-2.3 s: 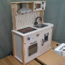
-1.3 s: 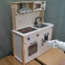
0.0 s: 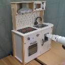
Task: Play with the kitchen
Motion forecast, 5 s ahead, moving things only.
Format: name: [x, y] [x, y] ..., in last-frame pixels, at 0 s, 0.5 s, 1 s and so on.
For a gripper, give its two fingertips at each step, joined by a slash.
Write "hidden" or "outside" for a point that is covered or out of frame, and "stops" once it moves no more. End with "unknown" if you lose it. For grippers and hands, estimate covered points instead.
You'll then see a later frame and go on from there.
white robot gripper: [45, 35]/[50, 37] [45, 35]/[49, 37] [45, 34]/[49, 37] [44, 34]/[47, 37] [43, 33]/[46, 37] [42, 33]/[45, 37] [42, 33]/[43, 37] [41, 34]/[42, 38] [39, 33]/[41, 37] [37, 33]/[39, 37] [37, 34]/[39, 37]

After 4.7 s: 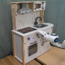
white robot gripper: [37, 34]/[39, 37] [37, 34]/[39, 37] [37, 34]/[38, 36] [37, 35]/[39, 36] [37, 35]/[39, 35] [37, 35]/[39, 35] [36, 35]/[39, 35] [37, 36]/[39, 35] [37, 36]/[39, 34] [36, 36]/[39, 34] [36, 36]/[40, 34]

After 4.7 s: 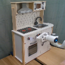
white robot gripper: [36, 36]/[40, 34] [36, 36]/[40, 34] [36, 36]/[40, 35] [37, 37]/[41, 36] [37, 37]/[42, 37] [38, 38]/[43, 38] [40, 38]/[45, 38] [40, 38]/[44, 39] [40, 38]/[44, 41] [40, 38]/[44, 41] [40, 38]/[43, 42]

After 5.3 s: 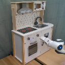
white oven door with window: [33, 50] [33, 50] [33, 50] [33, 50] [33, 50] [33, 50] [33, 50] [33, 50] [33, 50] [34, 51] [35, 52]
white robot gripper: [40, 39]/[43, 43] [40, 39]/[43, 43] [40, 39]/[42, 44] [40, 39]/[41, 44] [38, 39]/[39, 45] [37, 39]/[38, 45] [36, 39]/[37, 45] [35, 40]/[36, 45] [36, 41]/[37, 45] [37, 42]/[38, 45] [38, 44]/[38, 45]

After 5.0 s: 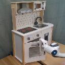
white robot gripper: [38, 44]/[38, 45] [39, 44]/[39, 46] [40, 45]/[40, 46] [41, 46]/[42, 48] [43, 48]/[43, 49] [43, 47]/[43, 48] [42, 46]/[42, 47] [43, 42]/[42, 46] [43, 38]/[42, 43] [42, 34]/[42, 40] [42, 32]/[43, 38]

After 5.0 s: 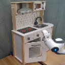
white robot gripper: [42, 32]/[43, 38] [42, 29]/[43, 35] [41, 27]/[43, 32] [42, 25]/[44, 30] [42, 23]/[44, 28] [41, 23]/[44, 27] [41, 24]/[44, 27] [41, 24]/[45, 27] [41, 25]/[45, 28] [41, 26]/[44, 28] [40, 27]/[44, 29]

